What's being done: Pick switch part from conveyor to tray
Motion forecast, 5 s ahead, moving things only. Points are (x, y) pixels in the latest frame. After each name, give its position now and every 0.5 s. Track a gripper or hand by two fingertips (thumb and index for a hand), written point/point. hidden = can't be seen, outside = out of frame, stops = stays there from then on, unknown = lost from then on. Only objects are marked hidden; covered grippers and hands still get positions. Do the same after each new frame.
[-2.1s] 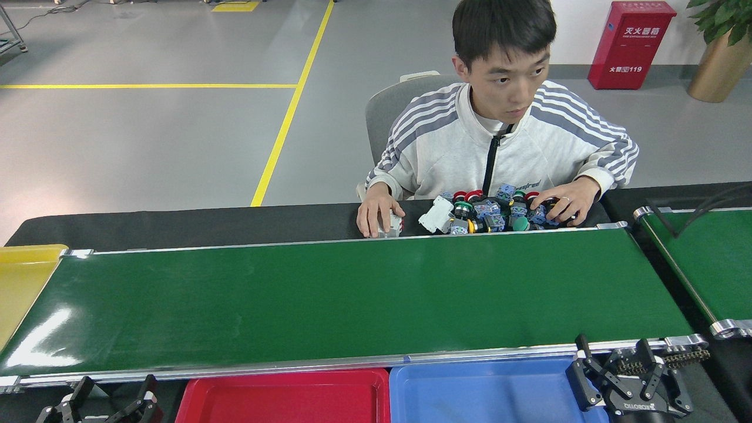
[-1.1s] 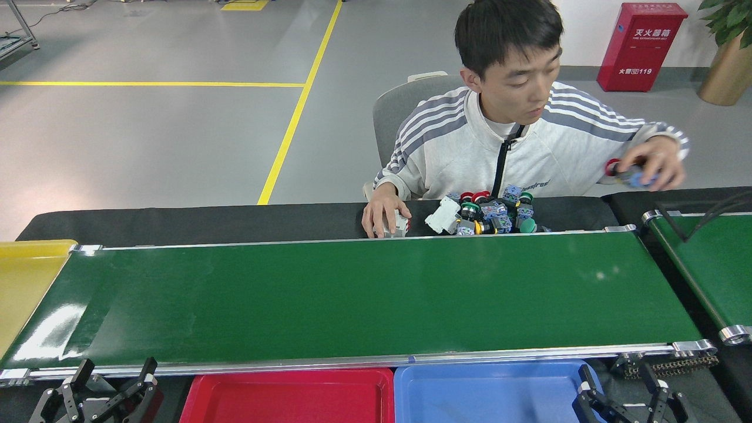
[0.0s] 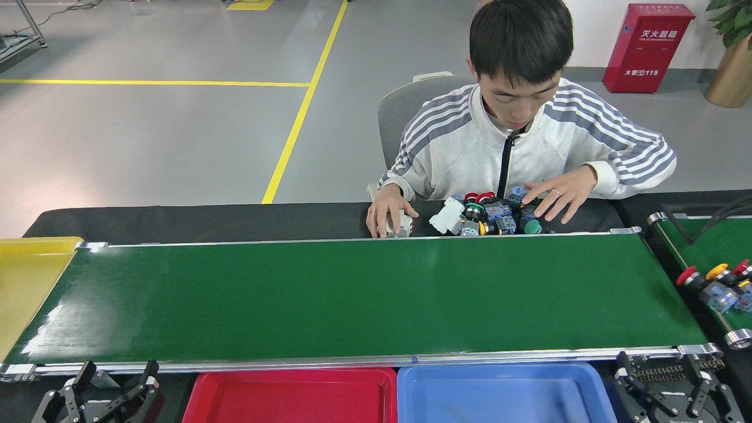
red push-button switch: (706, 289) (660, 310) (637, 312) (614, 313) (590, 313) (540, 315) (473, 318) hidden hidden hidden hidden
yellow push-button switch: (734, 287) (686, 304) (661, 308) (637, 309) (611, 306) (559, 303) (490, 301) (370, 391) (348, 408) stops
red push-button switch: (750, 277) (725, 282) (699, 298) (682, 307) (658, 309) (632, 309) (607, 309) (586, 311) (562, 311) (536, 309) (513, 304)
green push-button switch: (530, 206) (530, 208) (552, 208) (570, 210) (610, 179) (672, 199) (742, 262) (736, 276) (695, 287) (645, 302) (623, 305)
green push-button switch: (516, 200) (525, 207) (560, 206) (582, 209) (625, 177) hidden hidden hidden (727, 286) (686, 300) (659, 308)
green push-button switch: (539, 228) (543, 227) (564, 225) (578, 224) (619, 196) hidden hidden hidden hidden (734, 298) (694, 315)
green push-button switch: (506, 222) (516, 224) (524, 223) (527, 223) (528, 223) (528, 223) (528, 223) (533, 225) stops
red push-button switch: (491, 206) (498, 204) (502, 205) (504, 206) (505, 206) (505, 206) (505, 206) (510, 207) hidden hidden (514, 207)
yellow push-button switch: (497, 227) (498, 227) (501, 227) (503, 228) (504, 228) (504, 228) (504, 228) (510, 229) stops
green push-button switch: (471, 220) (471, 221) (475, 221) (477, 221) (478, 221) (478, 221) (478, 221) (483, 222) (482, 223) (471, 224) (451, 224)
hand on the right: (525, 186)/(523, 202) (518, 202)/(509, 209) (535, 200)/(543, 208) (555, 204)/(566, 215) (609, 171)/(618, 185) outside outside (521, 188)/(533, 200) (468, 193)/(469, 203) (437, 209)/(430, 216) outside
robot's right gripper: (688, 360)/(627, 356) (690, 364)/(629, 361) (691, 363)/(631, 360) (665, 341)/(610, 341) (631, 329)/(580, 332) (588, 308)/(564, 312) (509, 303)/(507, 304) (371, 385)/outside (532, 344)/(486, 366) (621, 357)/(563, 354) (544, 318)/(498, 322)

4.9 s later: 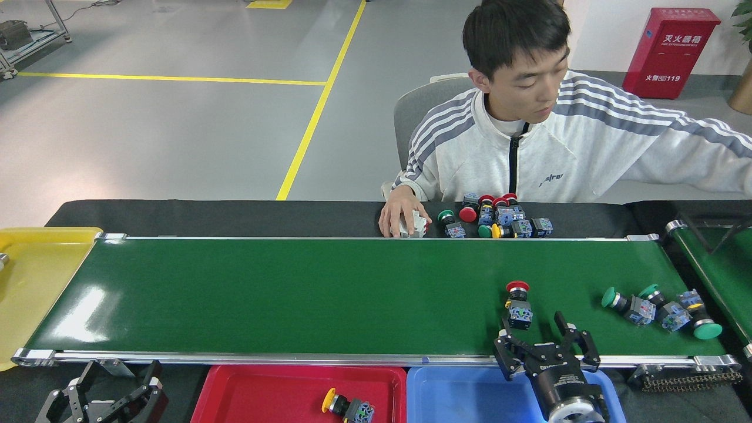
red push-button switch: (518, 304) (493, 306) (377, 369) (378, 419) hidden hidden hidden hidden hidden hidden hidden
green push-button switch: (629, 305) (606, 305) (577, 305) (553, 305) (525, 303) (502, 304) (477, 304) (452, 298) (426, 299) (381, 317) (349, 421)
green push-button switch: (665, 308) (641, 308) (613, 307) (589, 308) (562, 306) (539, 307) (517, 303) (495, 290) (468, 287) (442, 287) (416, 287)
green push-button switch: (699, 314) (678, 318) (650, 319) (624, 319) (597, 316) (574, 317) (549, 315) (527, 300) (502, 299) (475, 298) (448, 298)
white circuit breaker: hidden (748, 291) (685, 314) (661, 314) (633, 311) (610, 313) (584, 313) (558, 313) (534, 313) (505, 312) (479, 311)
red push-button switch: (510, 215) (511, 215) (511, 215) (509, 214) (506, 213) (523, 215) (667, 259) (660, 307) (635, 308) (607, 307) (581, 305)
green push-button switch: (535, 226) (536, 226) (536, 226) (534, 225) (529, 224) (538, 222) (678, 248) (676, 295) (652, 297) (625, 296) (600, 296)
green push-button switch: (497, 222) (498, 222) (498, 222) (496, 222) (491, 221) (495, 221) (495, 227) (495, 227) (498, 226) (519, 219) (554, 216)
red push-button switch: (513, 207) (515, 207) (515, 207) (513, 207) (507, 207) (505, 208) (507, 207) (505, 207) (507, 207) (515, 205) (551, 190)
hand on the right: outside outside (675, 276)/(671, 314) (567, 189)/(571, 206) (496, 205)/(515, 220) (526, 209)/(530, 224) (649, 237)/(682, 252) (630, 226)/(656, 238) (491, 206)/(501, 217) (514, 201)/(510, 213) (550, 181)/(547, 207)
robot's right gripper: (557, 315)/(508, 319) (497, 314)/(494, 315) (415, 357)/(381, 404) (467, 351)/(422, 381) (609, 350)/(551, 346) (538, 328)/(487, 333) (527, 324)/(478, 330) (498, 302)/(452, 309) (433, 296)/(432, 297) (386, 316)/(375, 323) (383, 354)/(343, 396)

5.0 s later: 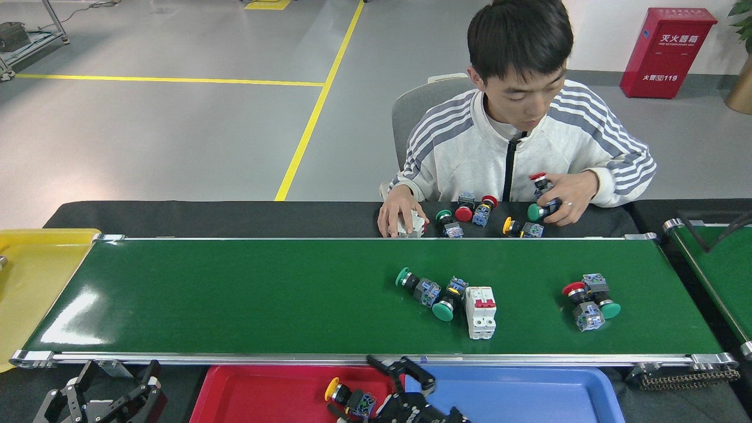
green push-button switch: (418, 287) (392, 286) (368, 286) (345, 286) (314, 287) (284, 289) (262, 289) (243, 289) (221, 290) (198, 289) (177, 288)
green push-button switch: (450, 298) (423, 298) (399, 298) (375, 298) (345, 299) (315, 300) (292, 301) (279, 308) (302, 360) (275, 422) (274, 422)
white circuit breaker: (481, 311) (452, 311) (426, 311) (412, 313) (469, 335) (556, 402) (567, 422) (569, 422) hidden hidden hidden
red push-button switch: (583, 305) (555, 305) (530, 305) (505, 305) (474, 304) (444, 303) (420, 303) (396, 303) (374, 304) (349, 304) (326, 304)
green push-button switch: (602, 296) (575, 294) (550, 295) (526, 296) (495, 293) (465, 292) (441, 293) (418, 294) (396, 294) (372, 294) (349, 294)
green push-button switch: (548, 210) (637, 289) (638, 308) (614, 309) (583, 306) (551, 302) (528, 303) (505, 305) (483, 305) (458, 305) (434, 319)
red push-button switch: (544, 187) (637, 237) (681, 267) (650, 312) (617, 308) (585, 303) (561, 304) (538, 306) (513, 307) (478, 305) (447, 314)
yellow push-button switch: (523, 228) (520, 228) (523, 228) (545, 232) (650, 246) (615, 254) (594, 256) (574, 258) (554, 259) (532, 260) (512, 261)
red push-button switch: hidden hidden hidden hidden hidden hidden hidden (542, 222) (646, 278) (632, 312) (609, 314)
red push-button switch: (465, 208) (462, 207) (464, 207) (465, 207) (458, 205) (449, 204) (452, 205) (454, 206) (457, 206) (475, 207) (574, 223)
red push-button switch: (484, 210) (481, 210) (484, 210) (484, 210) (477, 209) (468, 208) (472, 208) (474, 208) (476, 209) (492, 212) (605, 224)
hand on the right: (544, 177)/(538, 204) (634, 233)/(658, 246) (629, 245)/(659, 246) (528, 229)/(545, 238) (631, 245)/(679, 255) (571, 231)/(621, 249) (481, 228)/(496, 231) (526, 222)/(537, 235) (614, 262)/(636, 276) (462, 196)/(468, 211) (568, 219)/(587, 233)
robot's left gripper: (98, 364)/(156, 364) (100, 364)/(158, 365) (151, 341)/(204, 347) (160, 335)/(213, 343) (220, 319)/(270, 332) (275, 304)/(321, 320) (272, 303)/(316, 317) (272, 304)/(277, 305) (299, 365)/(338, 399) (206, 353)/(255, 366) (151, 351)/(205, 353)
robot's right gripper: (369, 361)/(331, 407) (552, 374)/(495, 372) (471, 317)/(422, 329) (408, 311)/(404, 313) (473, 335)/(469, 337) (589, 396)/outside (604, 351)/(554, 351) (584, 324)/(536, 330) (530, 318)/(487, 332) (481, 305)/(442, 319) (448, 301)/(447, 301)

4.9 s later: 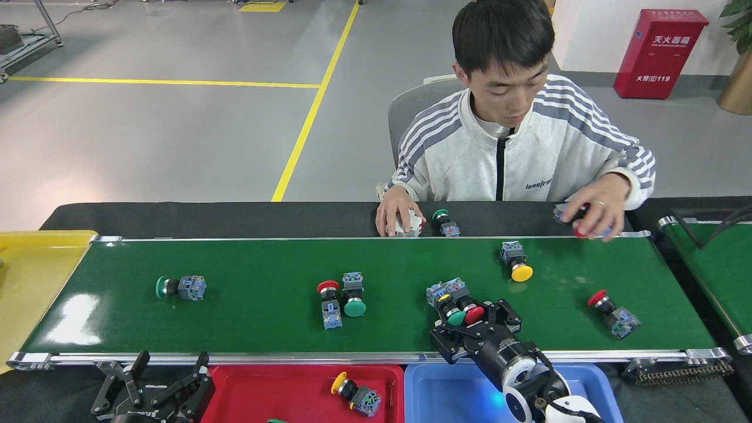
green push-button switch: (181, 288) (153, 290) (117, 294) (82, 297) (100, 289) (180, 315) hidden hidden hidden hidden hidden
red push-button switch: (330, 304) (300, 305) (266, 309) (232, 313) (213, 312) (195, 309) (171, 311) (143, 314) (116, 315) (97, 311) (81, 306)
green push-button switch: (354, 294) (325, 295) (290, 298) (258, 301) (239, 300) (219, 299) (197, 300) (170, 302) (145, 303) (124, 299) (105, 295)
green push-button switch: (445, 304) (369, 401) hidden hidden hidden hidden hidden hidden hidden hidden hidden
red push-button switch: (464, 301) (350, 387) (294, 419) (281, 422) (285, 422) (291, 421) (307, 417) stops
yellow push-button switch: (516, 261) (489, 260) (456, 259) (426, 258) (409, 260) (391, 261) (371, 262) (346, 264) (322, 264) (298, 264) (272, 266)
red push-button switch: (613, 314) (583, 313) (547, 309) (514, 308) (495, 311) (463, 318) (357, 374) (357, 411) hidden hidden hidden
red push-button switch: (572, 219) (581, 246) (555, 250) (524, 248) (509, 251) (491, 253) (474, 255) (449, 255) (425, 255) (402, 256) (376, 256)
red push-button switch: (600, 222) (632, 237) (634, 291) (607, 301) (590, 306) (570, 309) (549, 312) (522, 312) (495, 312) (469, 312) (420, 314)
green push-button switch: (447, 223) (443, 223) (431, 222) (449, 224) (484, 211) (596, 242) (585, 251) (562, 254) (538, 254) (514, 254) (489, 255)
white circuit breaker: (408, 224) (404, 224) (394, 224) (423, 225) (441, 224) (457, 221) (534, 199) (617, 268) (630, 302) (604, 303) (575, 303)
hand on the left: (424, 220)/(408, 230) (420, 220)/(404, 230) (410, 220)/(393, 230) (445, 209)/(437, 225) (458, 215)/(449, 230) (472, 217)/(461, 231) (556, 184)/(554, 203) (634, 218)/(649, 254) (541, 193)/(542, 214) (475, 181)/(469, 192) (453, 185)/(448, 195)
hand on the right: (564, 217)/(580, 231) (591, 225)/(622, 239) (603, 252)/(635, 272) (483, 217)/(490, 233) (487, 200)/(490, 216) (577, 221)/(592, 234) (521, 214)/(523, 227) (506, 220)/(503, 227) (502, 215)/(507, 225) (489, 201)/(492, 211) (464, 190)/(471, 197)
robot's left gripper: (151, 355)/(205, 357) (141, 310)/(192, 307) (102, 303)/(154, 294) (61, 298)/(101, 284) (92, 291)/(94, 291) (181, 327)/(204, 339) (243, 385)/(285, 418) (109, 371)/(167, 373) (95, 333)/(150, 330) (73, 315)/(126, 309) (80, 303)/(128, 292)
robot's right gripper: (453, 303)/(452, 303) (372, 358)/(342, 407) (474, 334)/(429, 353) (563, 359)/(511, 357) (536, 314)/(486, 317) (484, 315)/(478, 316) (390, 343)/(348, 380) (395, 350)/(352, 387) (536, 353)/(483, 354) (490, 323)/(465, 325) (433, 322)/(432, 323)

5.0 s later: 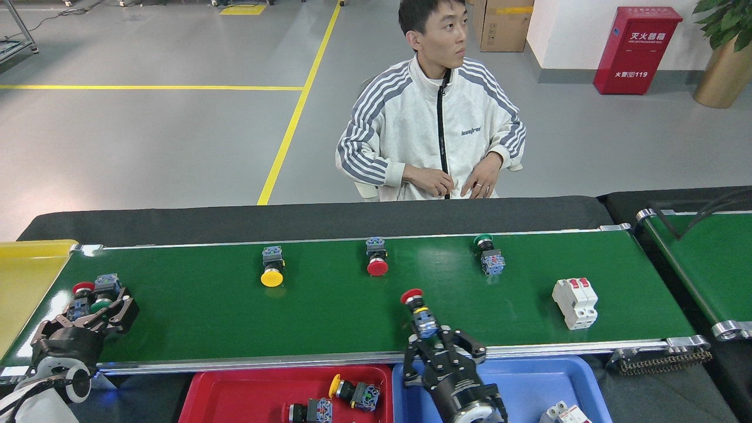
red push-button switch: (81, 305) (110, 292) (240, 375) (295, 416) (300, 414) (291, 417) (290, 417) (294, 415) stops
green push-button switch: (105, 295) (132, 288) (266, 385) (335, 415) (338, 415) (330, 417) (330, 416) (334, 415) (338, 416) stops
red push-button switch: (307, 411) (263, 421) (261, 422) (264, 422) (266, 422) hidden hidden hidden hidden hidden (265, 422)
yellow push-button switch: (271, 266) (251, 267) (227, 269) (209, 268) (188, 268) (150, 275) (131, 277) (143, 274) (150, 273) hidden hidden
red push-button switch: (376, 256) (356, 257) (332, 258) (314, 260) (293, 260) (258, 263) (235, 265) (218, 264) (202, 263) (185, 263) (162, 264)
red push-button switch: (419, 314) (318, 400) (311, 408) (332, 406) (334, 405) (325, 408) (325, 406) (329, 406) (333, 405) stops
green push-button switch: (489, 255) (469, 256) (445, 257) (428, 257) (408, 259) (373, 260) (351, 261) (333, 261) (316, 261) (296, 261) (271, 263)
white circuit breaker: (575, 303) (552, 304) (528, 307) (508, 308) (488, 312) (466, 347) hidden hidden hidden hidden hidden
hand on the left: (452, 184)/(448, 195) (433, 150)/(437, 171) (421, 144)/(429, 158) (425, 146)/(436, 160) (436, 154)/(447, 167) (428, 163)/(439, 176) (428, 168)/(440, 181) (434, 169)/(445, 182) (440, 169)/(451, 183) stops
hand on the right: (464, 190)/(471, 197) (425, 145)/(438, 173) (404, 138)/(399, 151) (410, 141)/(404, 153) (421, 149)/(416, 162) (415, 158)/(410, 171) (414, 165)/(410, 177) (420, 165)/(415, 178) (426, 166)/(421, 179) stops
robot's left gripper: (79, 303)/(128, 292) (121, 290)/(131, 288) (227, 370)/(267, 401) (168, 363)/(219, 371) (89, 358)/(146, 355) (121, 296)/(168, 293) (101, 279)/(146, 269) (111, 274)/(122, 272) (212, 305)/(225, 310) (252, 373)/(295, 398) (107, 356)/(163, 354)
robot's right gripper: (432, 322)/(431, 323) (336, 370)/(294, 419) (565, 359)/(510, 357) (540, 318)/(489, 318) (494, 307)/(490, 308) (492, 343)/(443, 359) (529, 330)/(479, 341) (593, 339)/(539, 336) (649, 354)/(590, 345) (655, 350)/(596, 343) (657, 350)/(598, 344)

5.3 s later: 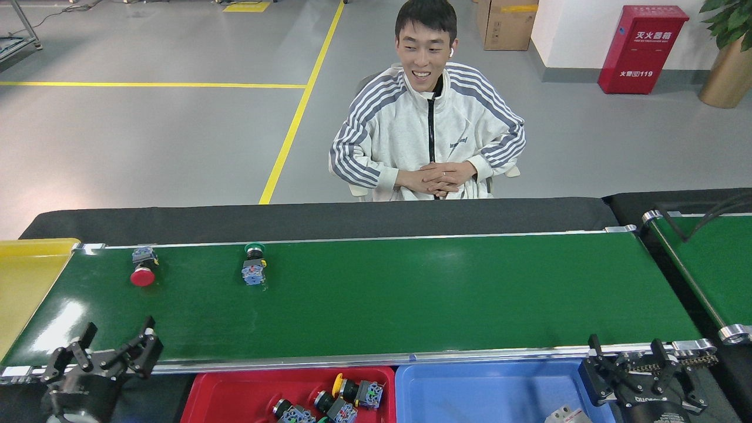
yellow push-button switch: (358, 391) (342, 394) (329, 396) (330, 396) (346, 392) (360, 390) (360, 390) (359, 390) (339, 394) (322, 398) (337, 396)
white circuit breaker: (569, 422) (553, 415) (539, 407) (541, 407) (558, 415) (570, 422) (571, 422) (570, 422) (549, 412) (532, 403) (549, 410)
red push-button switch: (294, 414) (276, 420) (264, 422) (265, 422) (280, 418) (295, 414) (293, 415) (291, 415) (273, 418) (258, 422) (269, 422)
green push-button switch: (340, 417) (323, 420) (311, 422) (312, 422) (327, 418) (340, 417) (340, 417) (339, 417) (320, 419) (304, 422) (318, 422)
red push-button switch: (143, 266) (90, 282) (37, 294) (38, 294) (125, 269) (267, 358) (289, 387) (288, 388) (266, 398) (248, 406) (263, 399)
red push-button switch: (334, 405) (317, 410) (304, 414) (305, 413) (321, 408) (334, 405) (335, 405) (333, 405) (314, 411) (298, 416) (313, 412)
green push-button switch: (254, 264) (206, 274) (161, 286) (136, 289) (140, 276) (138, 268) (115, 269) (91, 269) hidden hidden (9, 303)
hand on the left: (441, 169)/(452, 183) (415, 167)/(428, 181) (395, 168)/(408, 181) (395, 168)/(408, 181) (417, 167)/(430, 181) (438, 168)/(451, 182) (439, 168)/(452, 182) (439, 168)/(452, 182) (409, 169)/(422, 182) (383, 169)/(397, 182) (403, 167)/(417, 181)
hand on the right: (427, 166)/(422, 179) (402, 165)/(398, 177) (381, 165)/(377, 177) (381, 165)/(378, 177) (404, 165)/(400, 177) (424, 165)/(420, 177) (425, 165)/(421, 177) (425, 165)/(420, 177) (395, 165)/(391, 179) (369, 165)/(366, 179) (390, 165)/(387, 177)
robot's left gripper: (95, 324)/(149, 319) (57, 300)/(110, 287) (21, 298)/(65, 285) (37, 302)/(53, 297) (132, 280)/(145, 282) (236, 361)/(275, 394) (116, 349)/(170, 351) (52, 302)/(108, 295) (13, 296)/(66, 283) outside/(22, 315) (110, 337)/(158, 347)
robot's right gripper: (656, 345)/(597, 340) (661, 344)/(601, 339) (656, 345)/(597, 342) (653, 347)/(595, 345) (677, 353)/(616, 347) (676, 352)/(616, 346) (676, 353)/(617, 346) (677, 353)/(617, 347) (666, 348)/(608, 344) (636, 338)/(581, 342) (658, 351)/(601, 352)

